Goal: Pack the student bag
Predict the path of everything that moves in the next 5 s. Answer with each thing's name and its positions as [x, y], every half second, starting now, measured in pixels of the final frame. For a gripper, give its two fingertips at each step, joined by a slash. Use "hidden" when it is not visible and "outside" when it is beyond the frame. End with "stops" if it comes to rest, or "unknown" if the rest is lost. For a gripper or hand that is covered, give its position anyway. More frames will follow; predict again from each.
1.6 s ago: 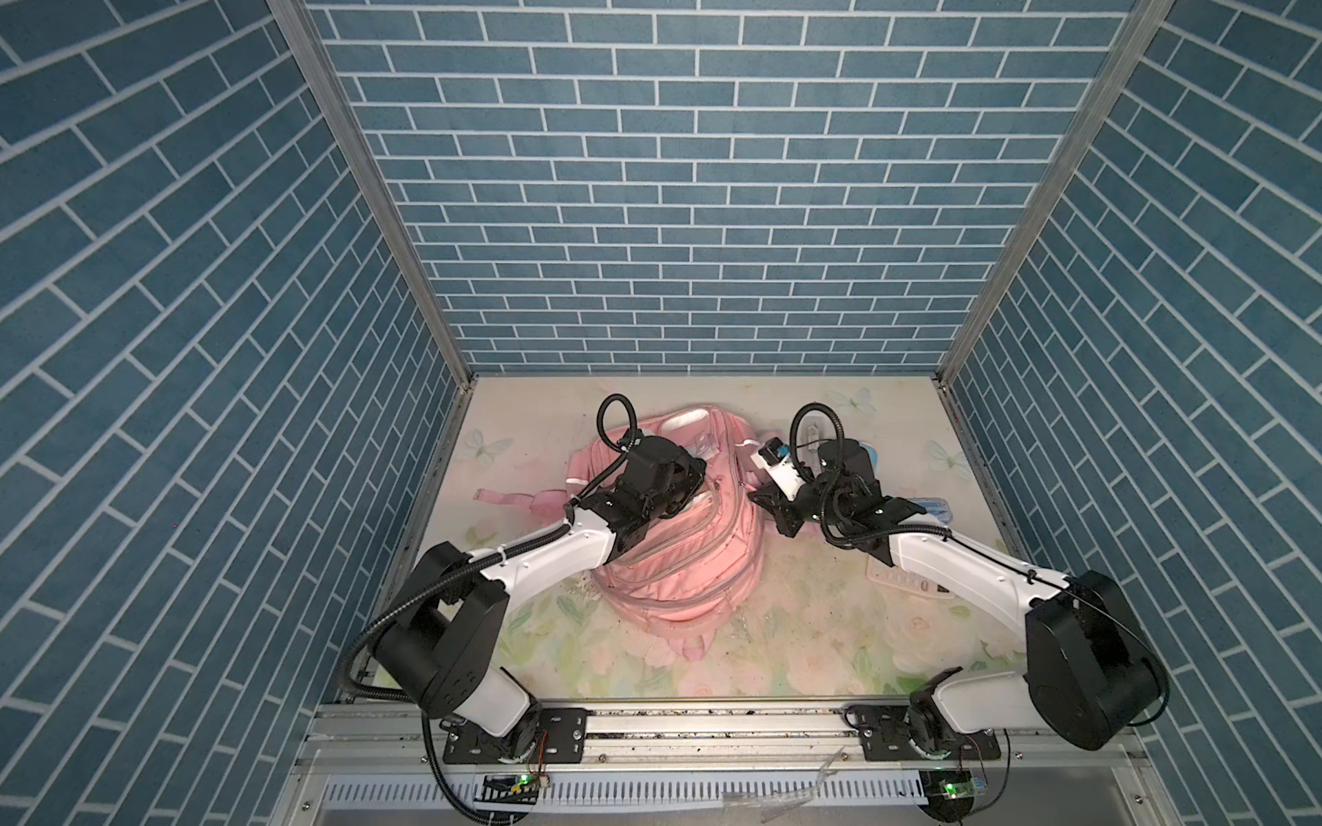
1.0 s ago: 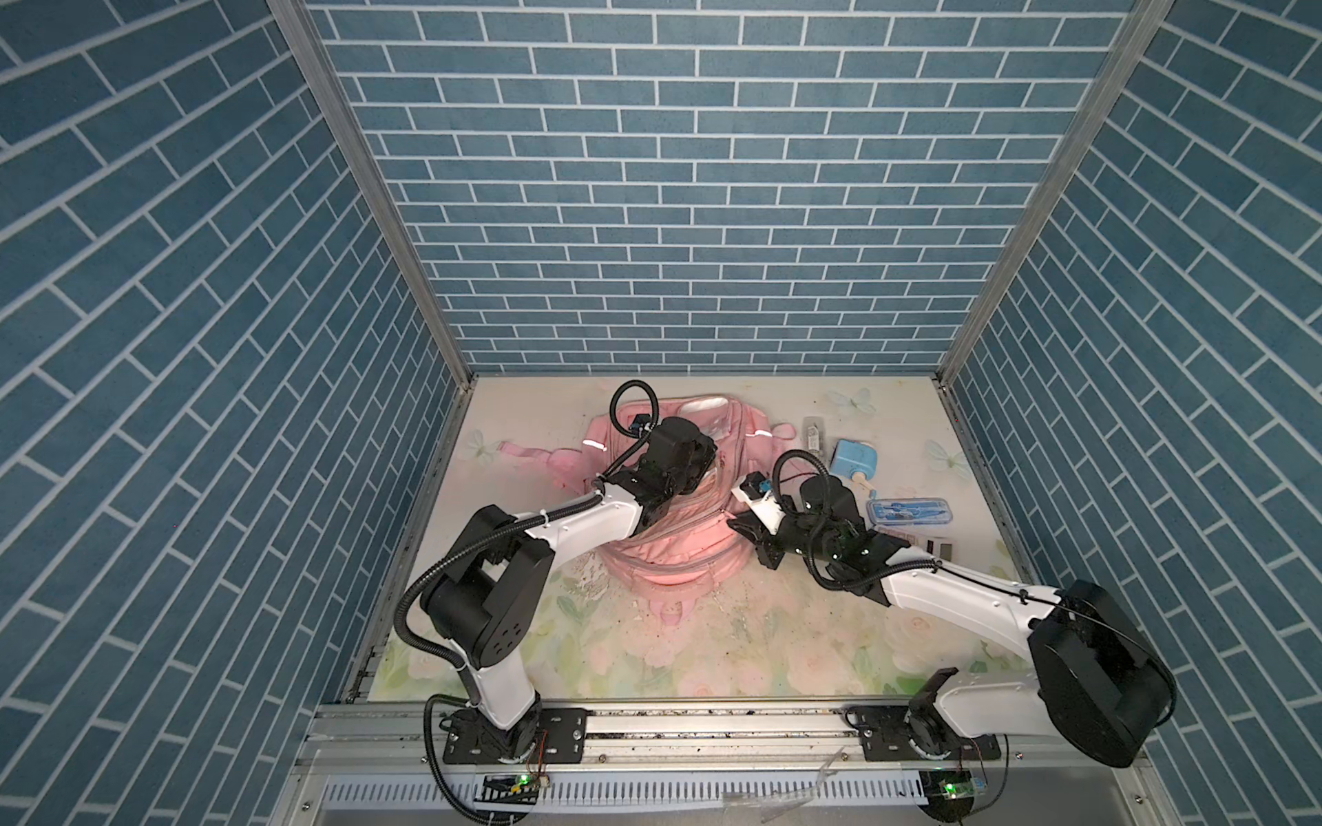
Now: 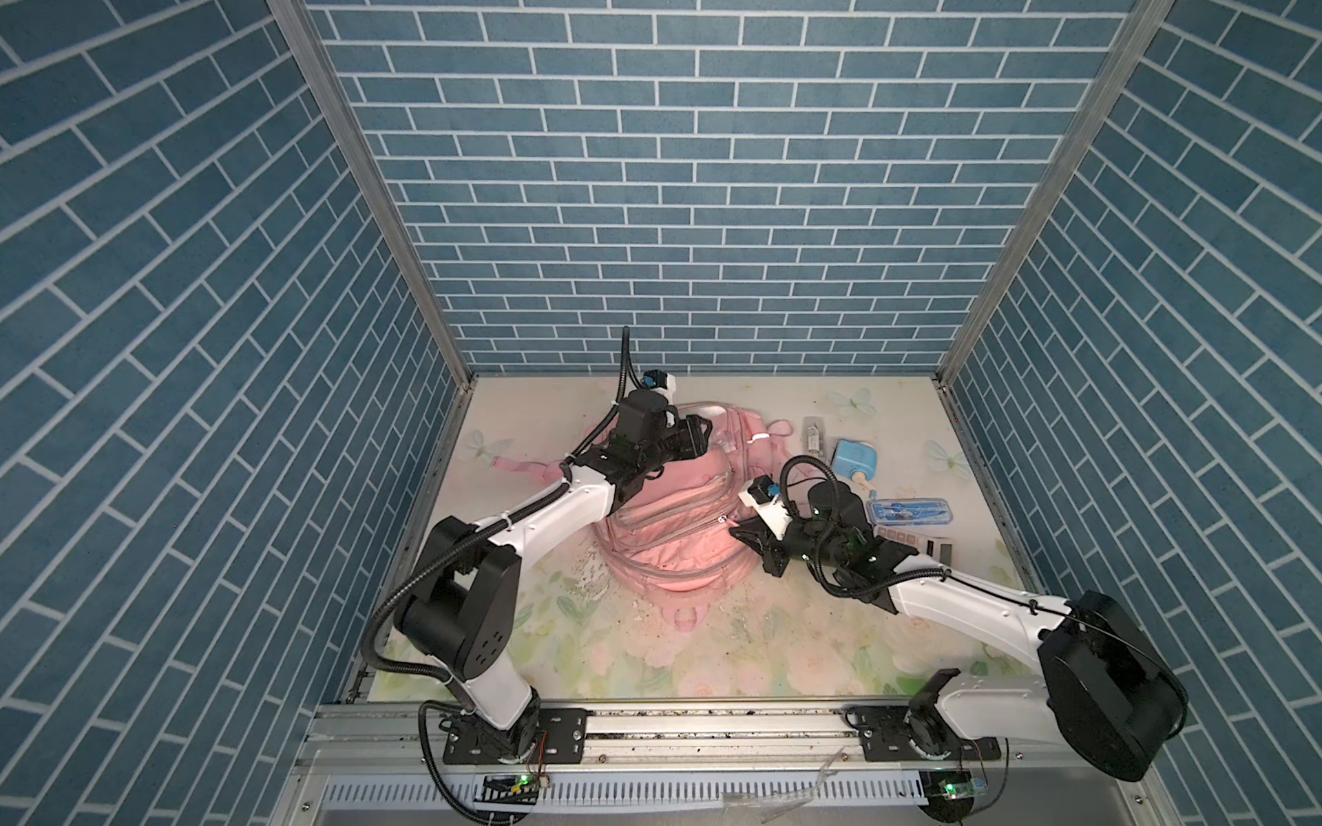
pink backpack: [678, 502] [678, 502] [677, 500] [672, 495] [665, 493] [668, 486] [670, 475] [677, 469] [681, 465] [691, 455] [697, 448]
left gripper: [711, 427]/[706, 446] [696, 480]/[692, 493] [685, 512]/[681, 520] [685, 488]/[680, 497] [689, 464]/[687, 474] [690, 443]/[688, 451] [686, 418]/[684, 426] [684, 405]/[682, 413] [684, 397]/[682, 405] [685, 379]/[683, 388] [689, 372]/[687, 380]
right gripper: [729, 531]/[733, 525] [730, 533]/[735, 527] [732, 523]/[737, 517] [729, 492]/[733, 486] [717, 490]/[721, 484] [725, 487]/[729, 481] [717, 496]/[721, 490] [708, 498]/[713, 492] [703, 494]/[707, 488] [688, 492]/[694, 487] [666, 498]/[670, 491]

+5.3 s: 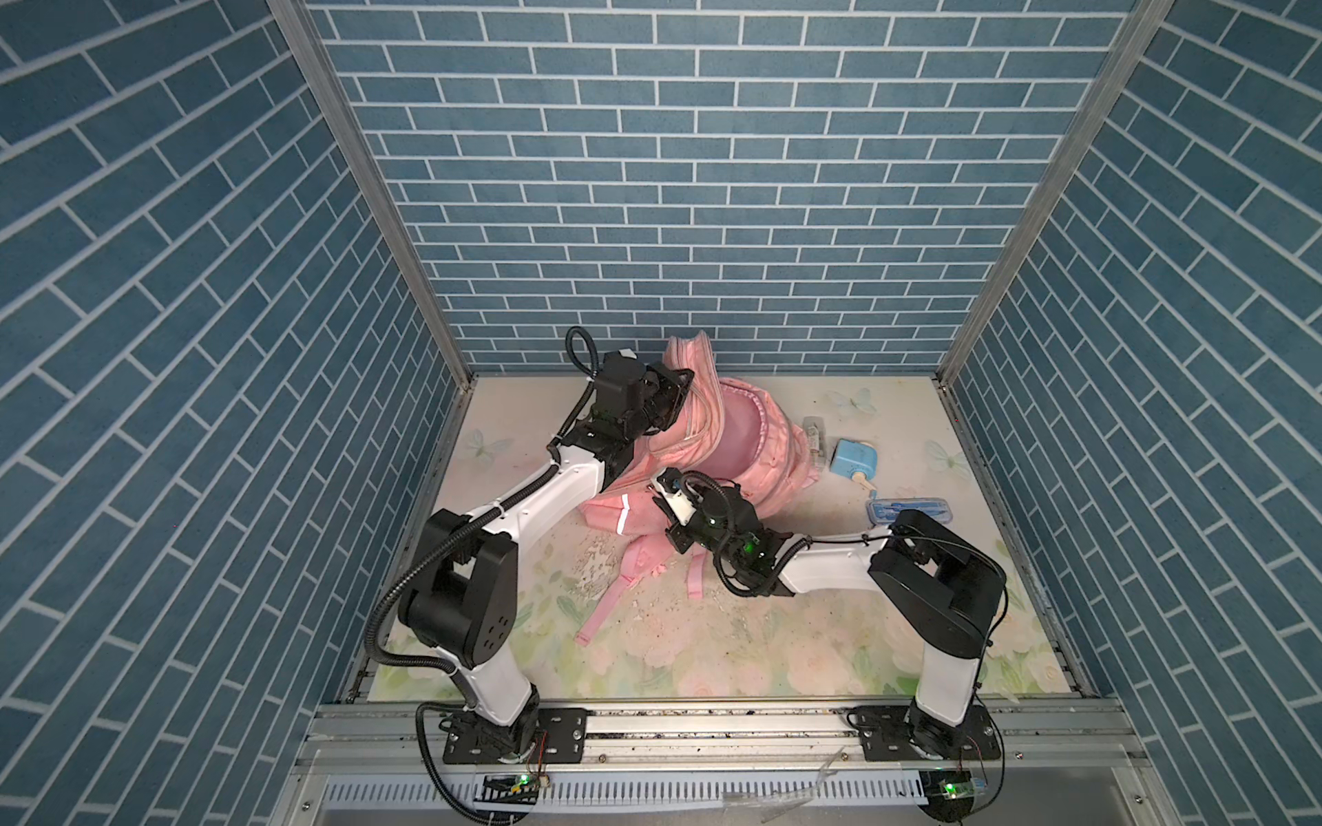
pink backpack: [698, 448] [687, 458] [669, 470] [647, 482] [634, 486] [632, 484] stops
pink calculator: hidden [909, 560] [909, 560] [909, 560] [904, 558] [889, 553] [872, 548] [846, 541] [837, 541] [834, 533] [813, 539]
left gripper: [692, 372]/[690, 380] [676, 386]/[674, 394] [654, 402]/[653, 410] [652, 433]/[652, 441] [683, 453]/[681, 464] [700, 451]/[697, 461] [714, 448]/[710, 459] [711, 449]/[707, 462] [696, 460]/[693, 472] [690, 498]/[684, 511] [682, 502]/[676, 512]
right gripper: [653, 500]/[657, 494] [651, 508]/[657, 503] [731, 493]/[732, 481] [855, 509]/[861, 487] [917, 544]/[931, 520] [904, 554]/[916, 530] [888, 560]/[899, 539] [858, 548]/[870, 537] [848, 551]/[860, 542] [852, 542]/[859, 534] [853, 531]/[852, 517]

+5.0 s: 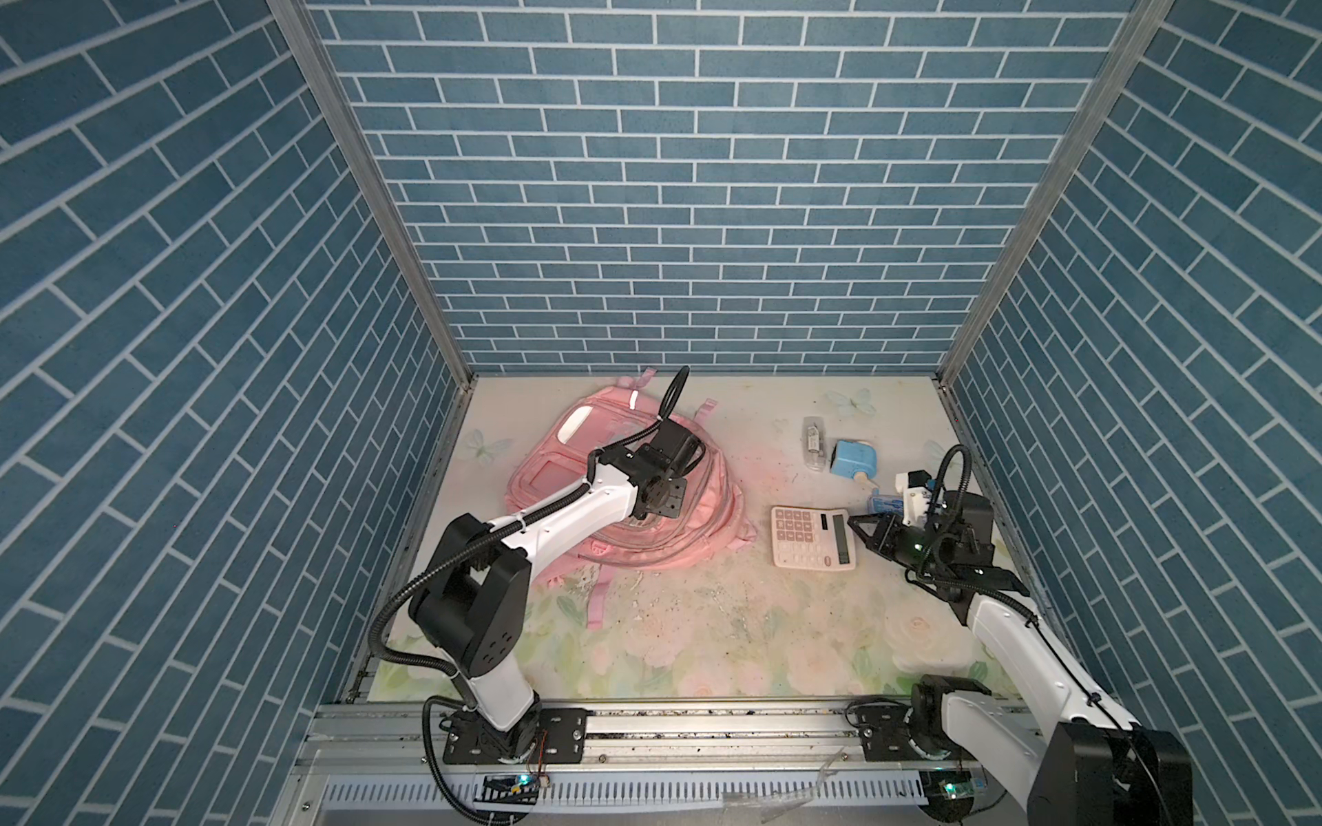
pink backpack: [626, 477] [622, 475] [622, 475] [622, 475] [622, 474] [622, 471] [680, 484] [692, 487] [689, 486] [684, 485] [673, 482]
pink calculator: [812, 539] [812, 541] [810, 540] [802, 537] [802, 531] [808, 512] [777, 480] [707, 479] hidden hidden hidden
left gripper: [682, 502]/[675, 512] [684, 498]/[678, 508] [682, 490]/[675, 500] [682, 495]/[675, 505] [683, 502]/[676, 510] [685, 491]/[679, 500] [704, 450]/[701, 458] [702, 437]/[702, 445] [687, 435]/[687, 443] [673, 438]/[673, 446] [668, 458]/[668, 467]
right gripper: [853, 531]/[851, 516] [853, 525]/[843, 506] [839, 539]/[835, 526] [824, 539]/[828, 531] [827, 533]/[830, 525] [835, 517]/[834, 509] [804, 486]/[803, 478] [731, 484]/[734, 476] [722, 487]/[719, 472] [747, 489]/[739, 466] [834, 488]/[841, 465]

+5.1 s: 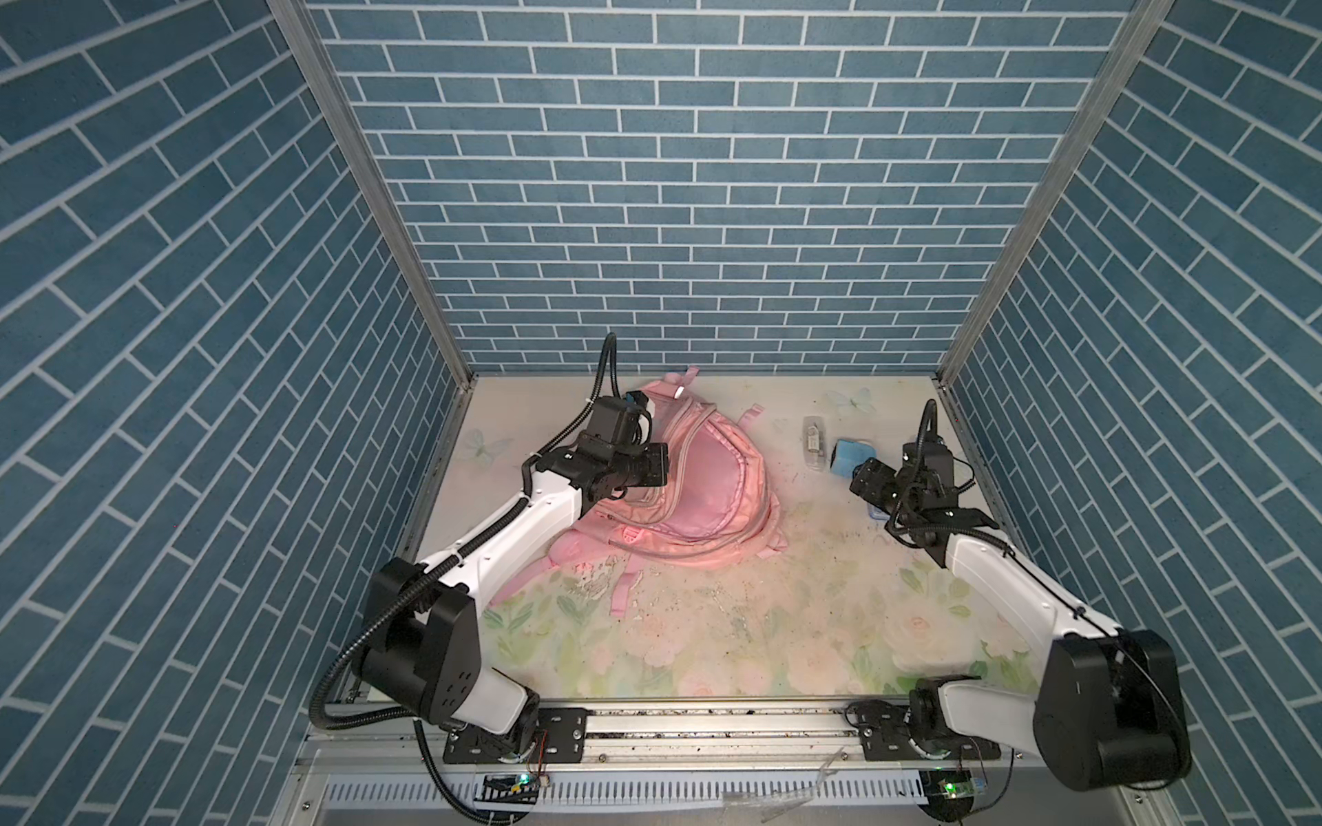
blue box-shaped pencil sharpener: [853, 458] [853, 458] [853, 458] [851, 455] [851, 449] [855, 460] [848, 471] [831, 498] stops
left gripper: [667, 463]/[667, 471] [701, 476]/[699, 484] [705, 473]/[703, 482] [705, 478]/[703, 486] [700, 489]/[698, 498] [704, 489]/[702, 498] [722, 505]/[716, 514] [721, 499]/[715, 507] [713, 488]/[707, 497] [700, 474]/[697, 482] [694, 467]/[692, 475]
right gripper: [851, 487]/[861, 465] [843, 458]/[853, 433] [835, 456]/[845, 432] [830, 455]/[840, 432] [831, 451]/[837, 426] [834, 464]/[841, 438] [832, 468]/[841, 444] [825, 483]/[832, 459] [813, 490]/[829, 485] [808, 499]/[835, 510] [810, 503]/[841, 513]

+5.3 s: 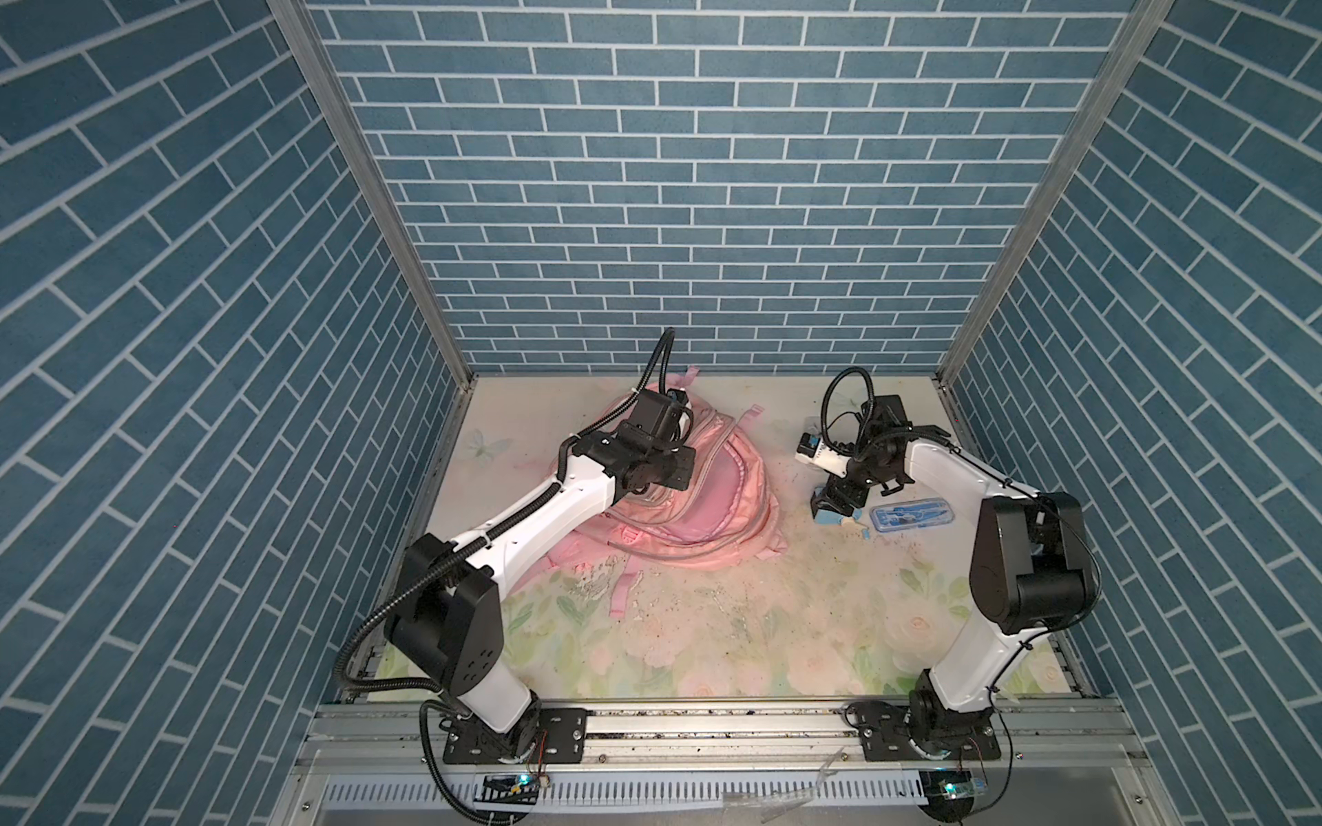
pink backpack: [669, 481] [669, 481] [669, 481] [672, 481] [677, 481] [678, 481] [685, 493] [696, 504] [699, 490] stops
blue box-shaped pencil sharpener: [837, 504] [837, 496] [837, 491] [810, 478] [737, 471] [698, 481] hidden hidden hidden hidden hidden
left gripper: [694, 467]/[692, 475] [694, 467]/[692, 475] [692, 465]/[690, 473] [684, 454]/[681, 463] [674, 444]/[673, 452] [672, 443]/[671, 451] [692, 468]/[690, 476] [729, 484]/[725, 496] [676, 520]/[664, 536] [644, 547]/[630, 560] [639, 555]/[629, 564]
right gripper: [812, 504]/[845, 514] [814, 498]/[845, 508] [815, 491]/[844, 501] [791, 474]/[816, 472] [726, 466]/[741, 449] [706, 468]/[707, 449] [741, 488]/[735, 472] [770, 521]/[768, 512] [784, 477]/[784, 470] [796, 464]/[796, 456] [791, 494]/[791, 485]

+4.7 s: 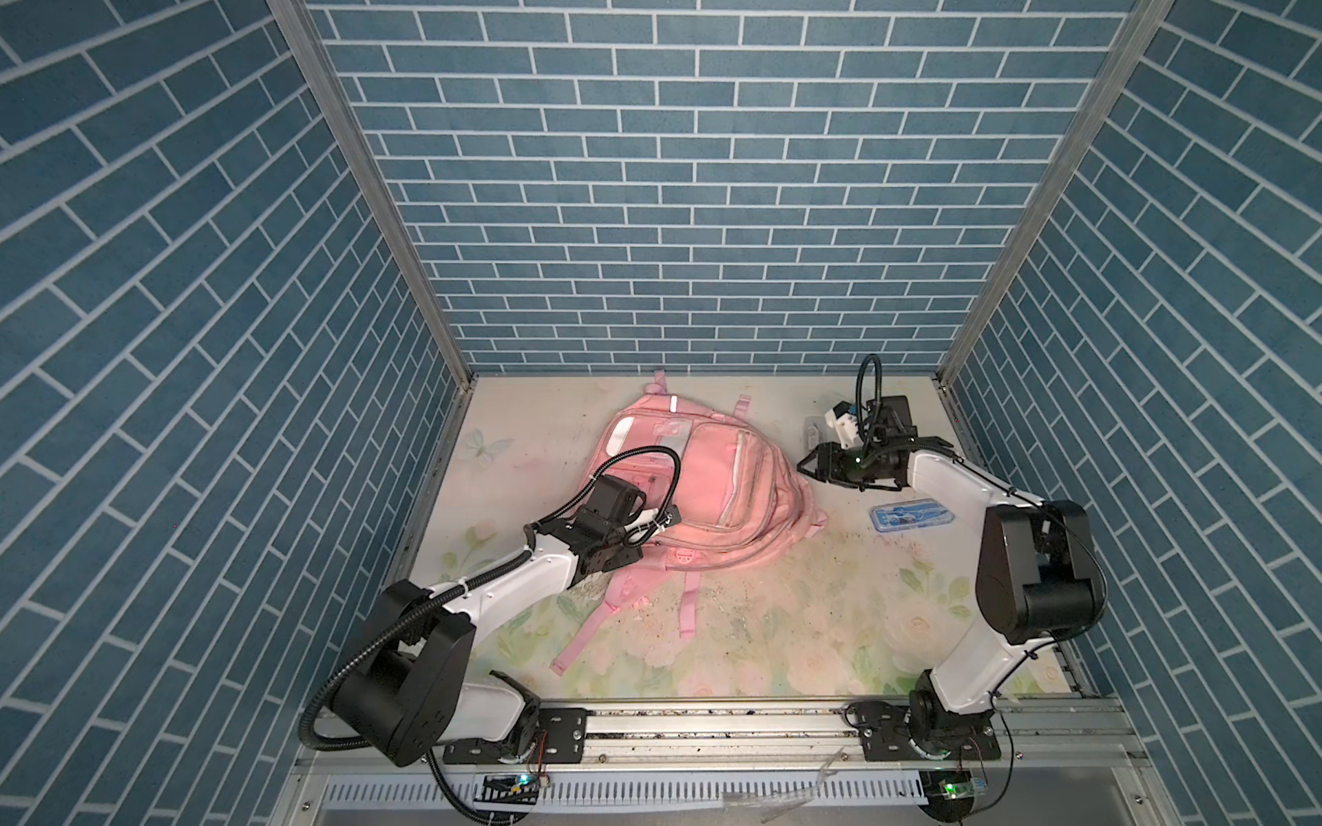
pink backpack: [700, 483] [692, 481] [667, 487] [669, 496] [663, 502] [673, 503] stops
left gripper: [640, 553]/[628, 564] [638, 555]/[630, 564] [644, 566]/[638, 572] [661, 555]/[657, 564] [684, 547]/[682, 555] [710, 541]/[707, 549] [727, 534]/[725, 543] [727, 534]/[725, 542] [722, 542]/[718, 551] [711, 551]/[706, 559] [694, 558]/[688, 566]
right gripper: [799, 473]/[799, 463] [783, 512]/[783, 504] [768, 460]/[770, 454] [804, 436]/[797, 415] [752, 533]/[762, 520] [739, 533]/[745, 524] [730, 528]/[735, 522] [734, 517]/[738, 511] [745, 509]/[749, 503] [758, 494]/[763, 487] [777, 469]/[781, 463]

